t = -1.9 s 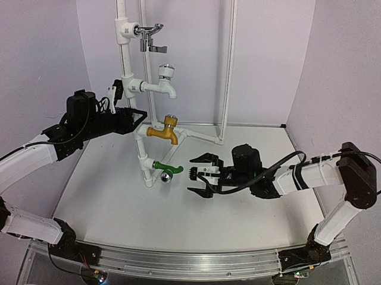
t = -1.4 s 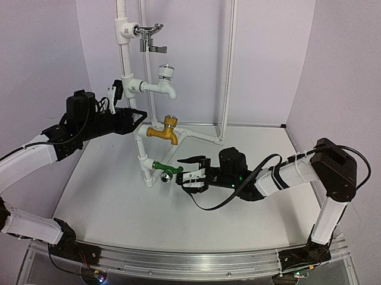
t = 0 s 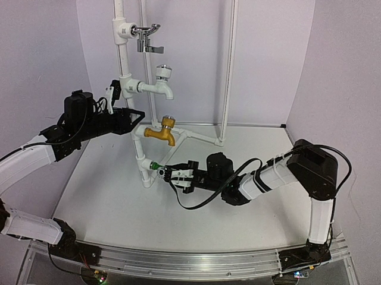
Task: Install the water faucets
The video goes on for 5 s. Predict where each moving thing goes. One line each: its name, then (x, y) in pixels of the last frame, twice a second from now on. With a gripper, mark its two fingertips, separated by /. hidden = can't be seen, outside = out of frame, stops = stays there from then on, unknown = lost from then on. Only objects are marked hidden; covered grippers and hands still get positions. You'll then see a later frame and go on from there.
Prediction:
right gripper: (163, 166)/(162, 173) (165, 167)/(163, 172) (167, 164)/(164, 167) (171, 166)/(166, 161) (182, 165)/(177, 157) (187, 161)/(184, 171) (179, 162)/(178, 187) (170, 164)/(170, 185) (167, 164)/(166, 180) (165, 165)/(163, 176) (165, 168)/(162, 175)

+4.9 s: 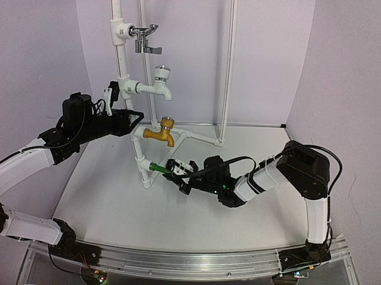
right gripper: (166, 168)/(163, 175) (164, 170)/(160, 173) (172, 169)/(169, 163) (188, 163)/(184, 163) (178, 164)/(178, 190) (164, 172)/(166, 193) (162, 167)/(161, 181) (166, 165)/(163, 172) (175, 163)/(172, 163) (185, 162)/(182, 154) (185, 159)/(180, 168)

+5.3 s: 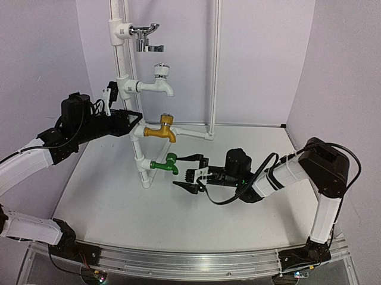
green faucet: (166, 164) (166, 164) (165, 167) (164, 171) (164, 172) (164, 172) (164, 172) (164, 170) (164, 166) stops
right gripper: (176, 159)/(172, 182) (167, 156)/(166, 175) (167, 163)/(166, 172) (168, 170)/(166, 170) (181, 175)/(177, 166) (175, 169)/(173, 176) (168, 163)/(167, 186) (166, 164)/(164, 179) (167, 166)/(164, 171) (172, 171)/(168, 166) (175, 170)/(172, 169)

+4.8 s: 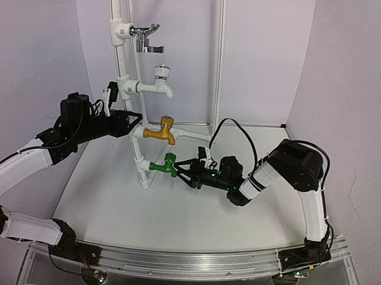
green faucet: (165, 166) (165, 166) (165, 166) (164, 168) (164, 170) (164, 172) (164, 173) (164, 173) (165, 172) (165, 170) (165, 168)
right gripper: (176, 173)/(173, 164) (174, 166)/(170, 176) (171, 162)/(168, 183) (168, 164)/(164, 177) (171, 166)/(166, 173) (181, 168)/(174, 173) (182, 163)/(177, 179) (171, 161)/(171, 183) (164, 165)/(166, 180) (165, 165)/(165, 176) (167, 166)/(164, 173)

